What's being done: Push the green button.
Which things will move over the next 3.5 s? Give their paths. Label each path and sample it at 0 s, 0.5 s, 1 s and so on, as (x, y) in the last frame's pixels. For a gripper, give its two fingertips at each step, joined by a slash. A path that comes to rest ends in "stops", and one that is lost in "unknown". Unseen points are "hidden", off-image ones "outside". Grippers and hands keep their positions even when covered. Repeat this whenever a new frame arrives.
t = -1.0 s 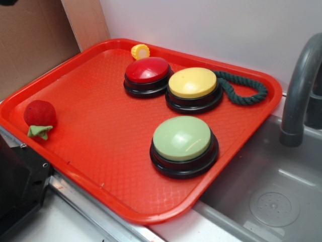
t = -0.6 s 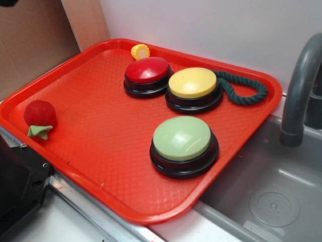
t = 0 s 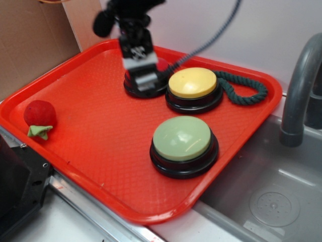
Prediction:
robot's right gripper: (141, 53)/(150, 83) (174, 102)/(166, 139) (186, 118)/(179, 152) (197, 120)/(191, 152) (188, 115)/(183, 148) (186, 101)/(183, 135) (184, 88)/(182, 122) (179, 76)/(177, 109)

